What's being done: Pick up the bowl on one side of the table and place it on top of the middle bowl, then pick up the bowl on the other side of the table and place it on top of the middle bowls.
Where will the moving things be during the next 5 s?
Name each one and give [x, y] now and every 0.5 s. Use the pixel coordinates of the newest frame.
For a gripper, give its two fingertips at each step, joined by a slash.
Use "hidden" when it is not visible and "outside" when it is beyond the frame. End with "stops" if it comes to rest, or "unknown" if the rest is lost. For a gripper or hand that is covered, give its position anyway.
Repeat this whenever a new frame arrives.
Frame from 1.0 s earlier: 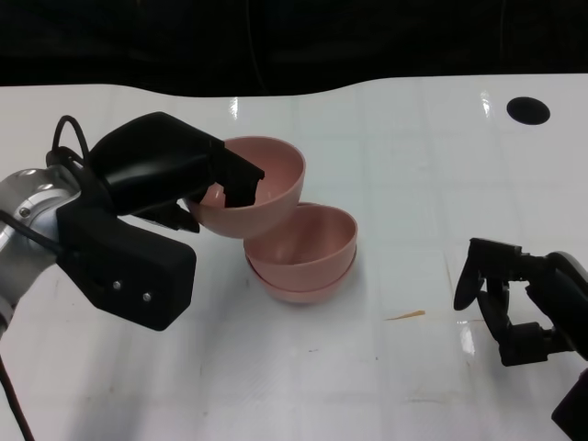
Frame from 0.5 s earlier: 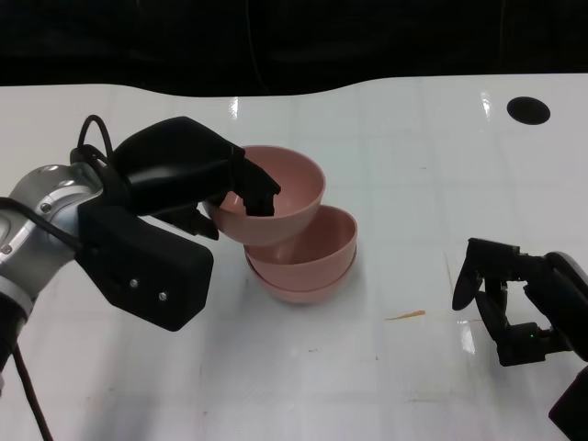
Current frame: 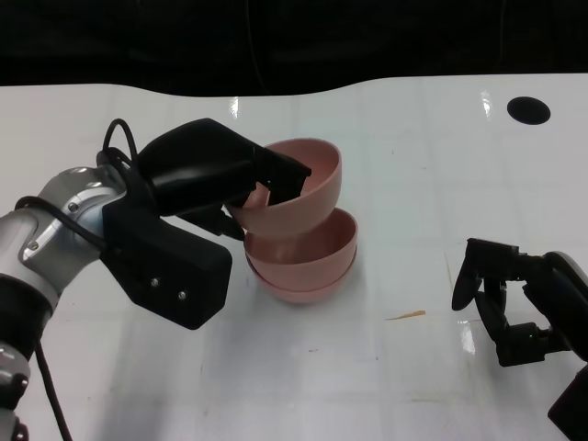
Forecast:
pink bowl: [284, 189] [288, 195] [291, 207] [290, 219] [293, 226] [295, 224] [305, 225] [308, 226] [308, 230] [306, 235] [305, 241]
left gripper: [246, 236]/[278, 210] [252, 242]/[283, 214] [256, 253]/[285, 223] [257, 261]/[287, 234] [258, 263]/[293, 243] [260, 262]/[296, 247] [267, 265]/[303, 251] [276, 273]/[302, 250] [281, 274]/[311, 239] [285, 274]/[323, 227] [289, 273]/[334, 214]

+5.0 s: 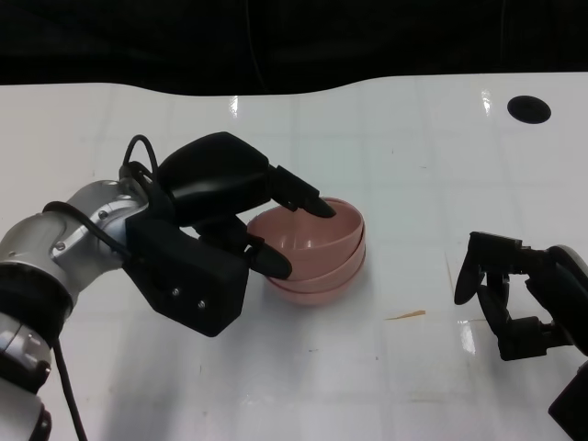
left gripper: [289, 273]/[334, 214] [277, 269]/[329, 199] [265, 264]/[316, 190] [245, 257]/[286, 195] [209, 258]/[250, 210] [177, 269]/[207, 250] [160, 288]/[172, 291] [157, 302]/[160, 304] stops
right gripper: [479, 286]/[458, 304] [483, 286]/[462, 305] [486, 287]/[464, 306] [487, 290]/[466, 308] [490, 292]/[469, 311] [492, 294]/[471, 314] [494, 296]/[473, 317] [496, 297]/[475, 320] [503, 293]/[483, 315] [513, 287]/[491, 307] [515, 285]/[494, 306]

